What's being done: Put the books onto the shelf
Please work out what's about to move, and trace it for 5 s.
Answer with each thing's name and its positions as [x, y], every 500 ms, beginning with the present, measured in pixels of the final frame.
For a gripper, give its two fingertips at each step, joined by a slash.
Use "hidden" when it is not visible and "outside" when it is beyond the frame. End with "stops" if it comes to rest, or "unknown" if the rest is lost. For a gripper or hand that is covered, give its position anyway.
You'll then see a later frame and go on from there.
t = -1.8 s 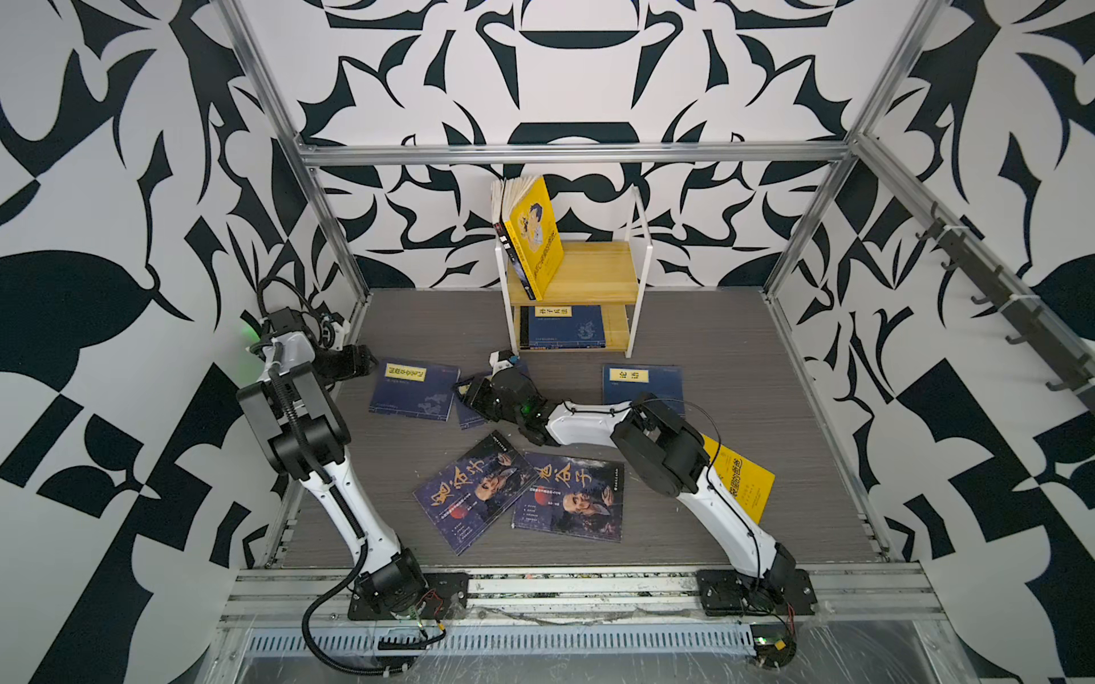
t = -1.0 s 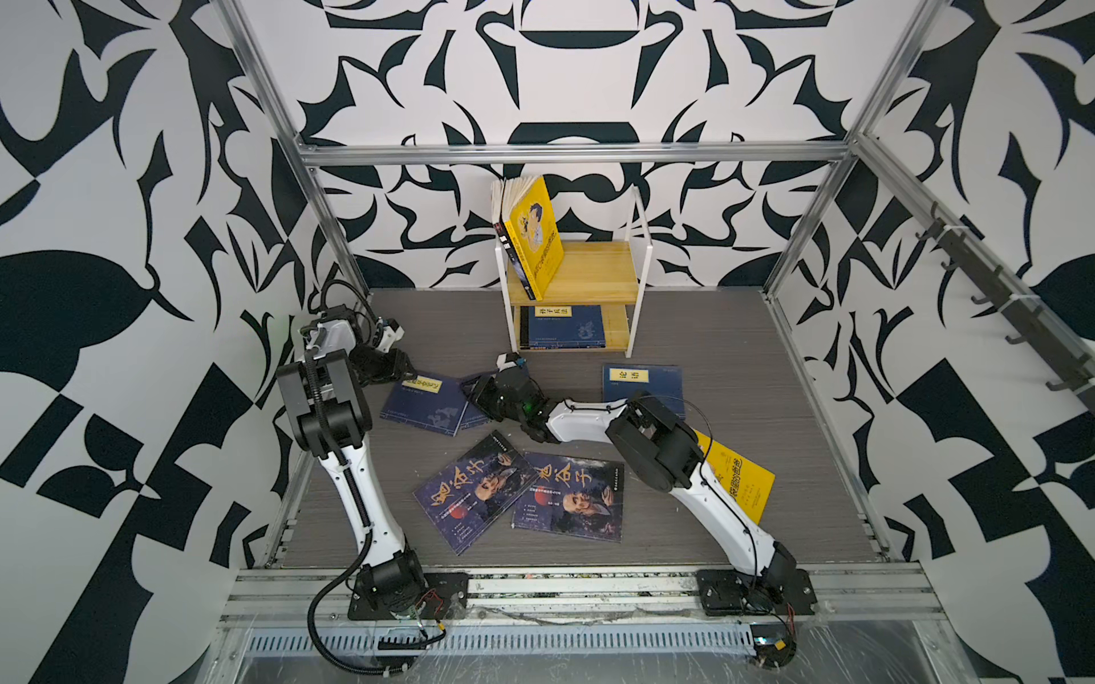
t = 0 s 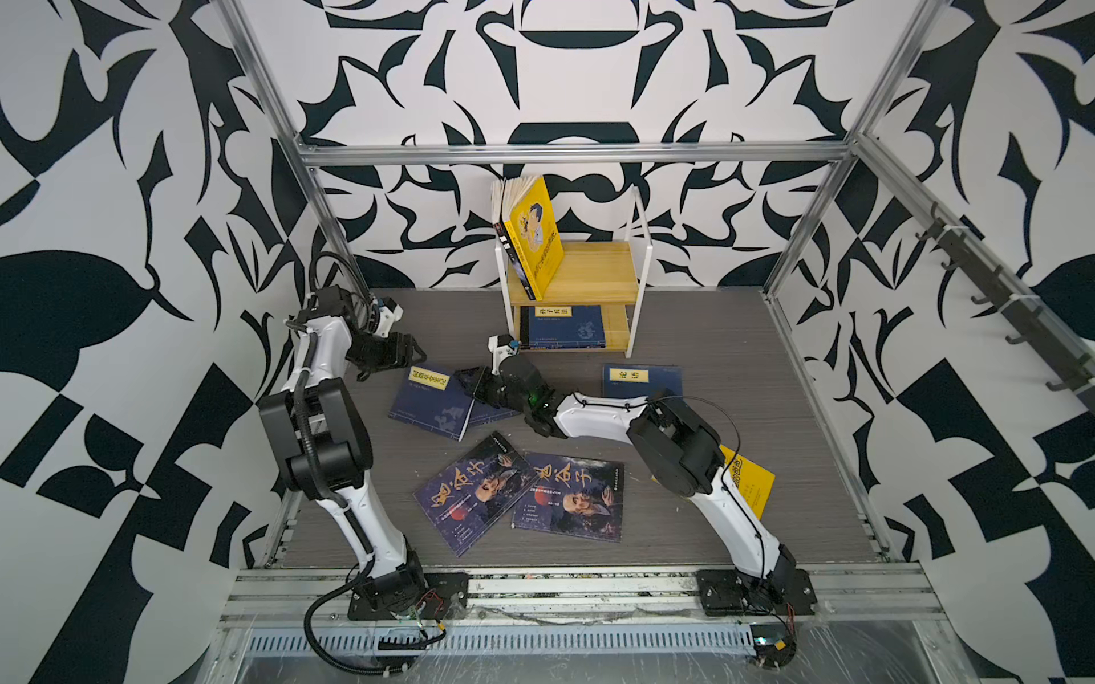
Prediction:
dark blue book with long yellow label: [435, 398] [464, 390] [499, 401] [511, 392] [505, 377] [503, 369] [502, 361] [503, 369] [505, 371] [509, 366] [528, 370]
robot's left gripper: [402, 363]/[424, 359] [400, 334]/[432, 329] [430, 361]/[458, 354] [460, 365]/[480, 361] [484, 365]/[485, 364] [486, 362]/[487, 362] [480, 348]/[481, 347] [479, 363]/[480, 361] [479, 364]/[480, 362] [488, 362]/[488, 360] [480, 370]/[487, 351]
robot's right gripper: [455, 377]/[456, 377] [487, 367]/[487, 367] [523, 380]/[524, 380] [535, 368]/[536, 368] [527, 353]/[528, 353] [538, 355]/[542, 356] [584, 369]/[603, 363] [552, 422]/[573, 395] [508, 414]/[517, 390] [504, 376]/[507, 369] [520, 372]/[521, 370]

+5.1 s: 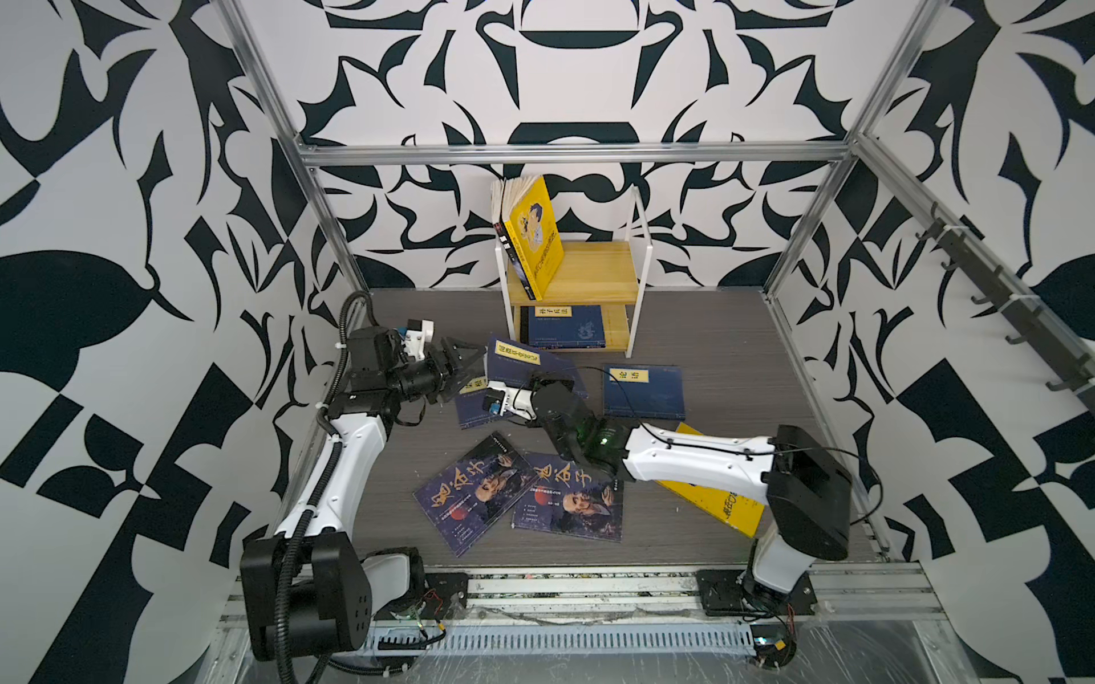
dark blue book with long yellow label: [532, 371] [562, 358] [563, 353] [542, 358] [520, 375] [513, 394] [529, 366] [517, 355] [508, 368] [503, 389] [505, 399]
robot's left gripper: [473, 371]/[483, 349] [424, 376]/[453, 357] [417, 379]/[448, 362] [463, 389]/[492, 386] [486, 393]/[504, 391] [472, 379]/[482, 375] [474, 391]/[490, 373] [498, 392]/[504, 357] [487, 382]/[491, 350] [488, 369]/[489, 363] [482, 375]/[485, 363]
robot's right gripper: [529, 371]/[530, 370] [579, 362]/[580, 361] [579, 362]/[579, 360] [557, 359]/[557, 358] [536, 385]/[536, 383] [523, 412]/[523, 410] [546, 377]/[547, 375] [528, 371]/[529, 369] [517, 393]/[517, 392] [508, 415]/[508, 413] [511, 414]/[511, 412]

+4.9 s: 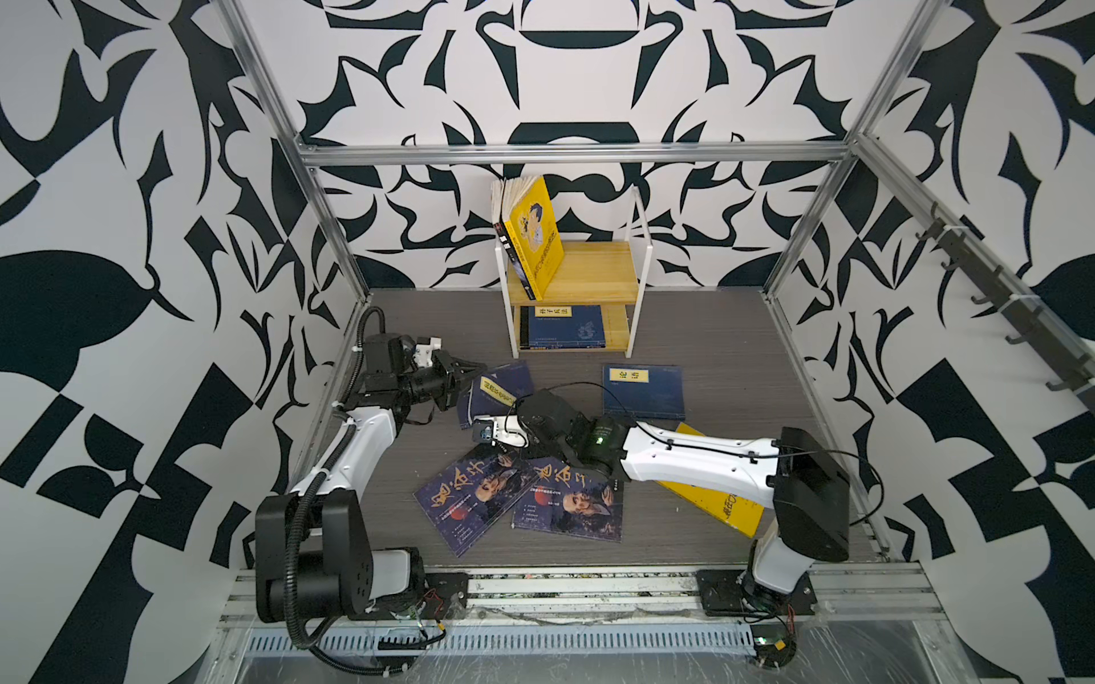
dark blue book with long yellow label: [500, 404] [540, 368] [568, 335] [568, 323] [563, 337] [563, 337] [563, 335] [561, 328] stops
robot's left gripper: [485, 371]/[486, 367] [440, 390]/[457, 358] [426, 387]/[449, 359] stops
robot's right gripper: [510, 415]/[510, 413] [547, 391]/[547, 389] [571, 341]/[571, 340] [564, 323]/[564, 322] [563, 339]/[563, 338] [564, 351]/[563, 338] [567, 359]/[566, 340] [565, 352]/[564, 328] [566, 360]/[564, 335] [568, 349]/[568, 331] [566, 340]/[567, 323]

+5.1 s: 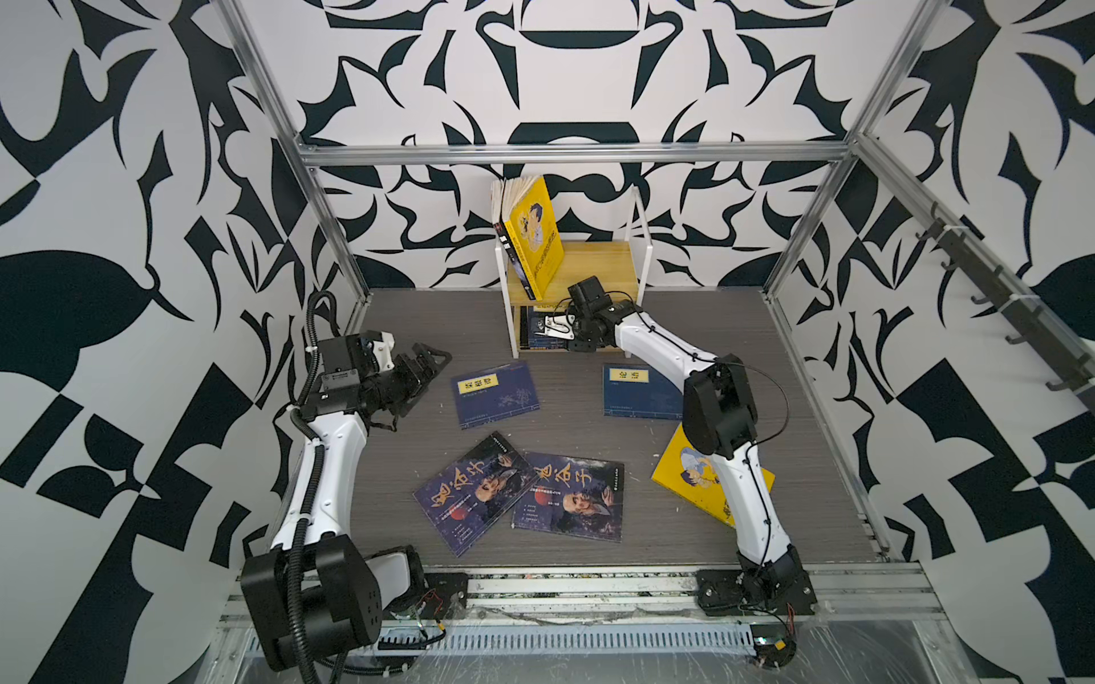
dark blue book with short yellow label: [495, 393] [495, 393] [495, 393] [495, 393] [494, 393] [490, 395] [493, 390] [497, 388] [506, 385] [517, 387] [529, 392]
robot's left gripper: [426, 386]/[448, 357] [424, 384]/[448, 358] [421, 383]/[448, 359] [431, 395]/[453, 367] [442, 403]/[462, 376] [452, 410]/[466, 387] [462, 400]/[469, 389] [467, 393]/[468, 392] [472, 391]/[473, 390] [481, 391]/[482, 390] [498, 396]/[499, 395]
robot's right gripper: [565, 341]/[566, 323] [556, 347]/[560, 327] [542, 361]/[556, 347] [541, 378]/[555, 376] [531, 385]/[549, 386] [510, 387]/[526, 389] [514, 384]/[530, 386] [518, 387]/[533, 389] [529, 402]/[553, 398] [543, 418]/[565, 399] [521, 443]/[533, 415]

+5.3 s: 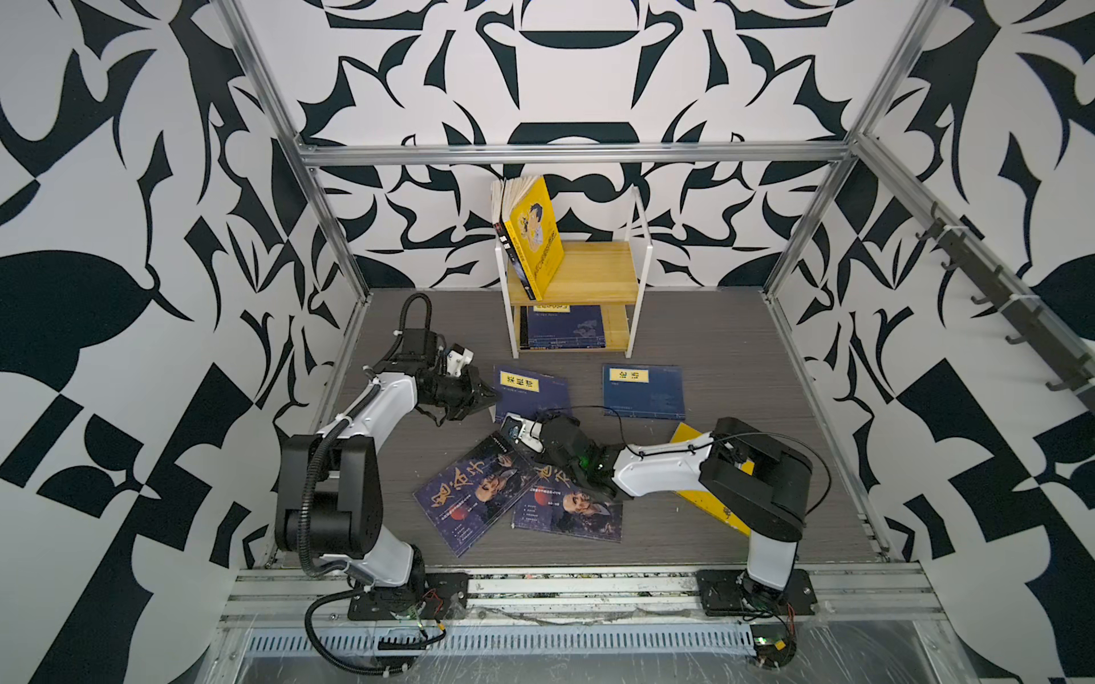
dark blue book with short yellow label: [532, 395] [535, 397] [555, 365] [568, 336] [567, 326] stops
robot's left gripper: [500, 398]/[500, 397] [484, 397]/[497, 386] [448, 398]/[472, 387] [428, 392]/[459, 381] [429, 393]/[461, 381] [432, 394]/[464, 381] [439, 393]/[471, 382] [444, 392]/[475, 383] stops
robot's right gripper: [533, 423]/[538, 412] [546, 408]/[546, 407] [574, 378]/[575, 378] [582, 339]/[583, 339] [580, 330]/[580, 329] [572, 344]/[572, 344] [569, 334]/[569, 333] [569, 327]/[570, 326] [569, 328]/[569, 326] [570, 328]/[570, 325] [570, 351]/[570, 329]

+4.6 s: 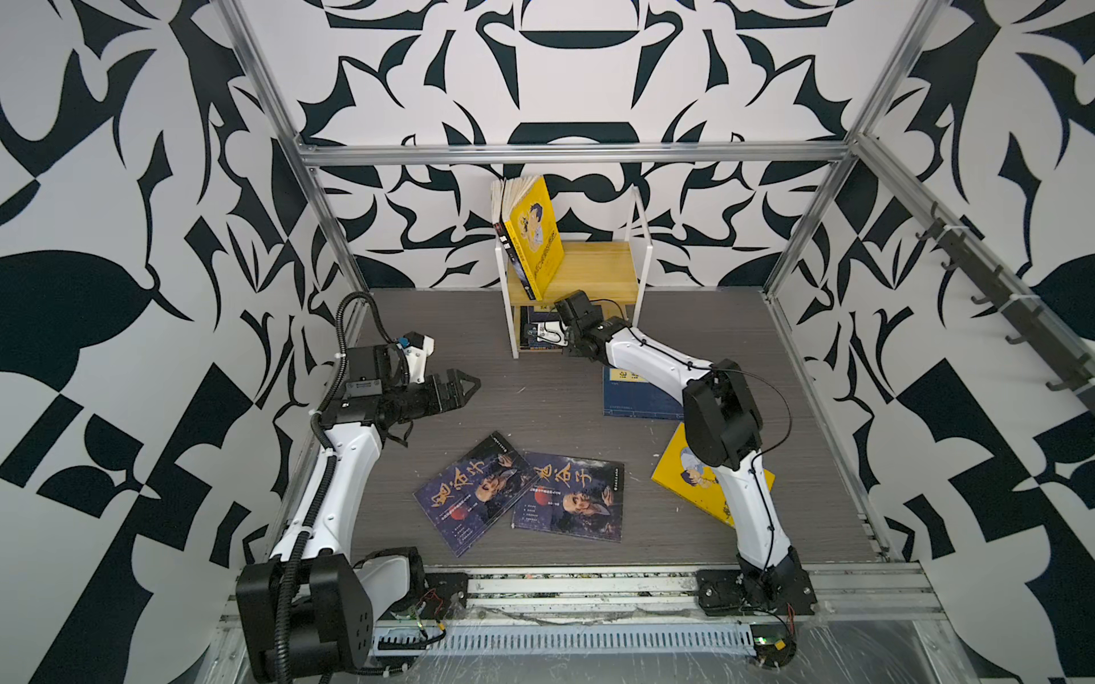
robot's left gripper: [447, 392]/[479, 383] [448, 392]/[479, 384] [448, 392]/[480, 384] [448, 393]/[479, 385] [447, 393]/[479, 385] [446, 393]/[478, 385] [446, 393]/[478, 385] [446, 393]/[478, 385] [446, 393]/[478, 385] [442, 387]/[474, 387] [440, 406]/[464, 410]
robot's right gripper: [569, 333]/[570, 322] [571, 349]/[571, 327] [587, 350]/[589, 330] [576, 349]/[579, 334] [574, 341]/[577, 330] [553, 340]/[558, 322] [544, 349]/[548, 333] [542, 344]/[545, 332] [540, 341]/[543, 329] [531, 369]/[536, 345] [511, 464]/[510, 429]

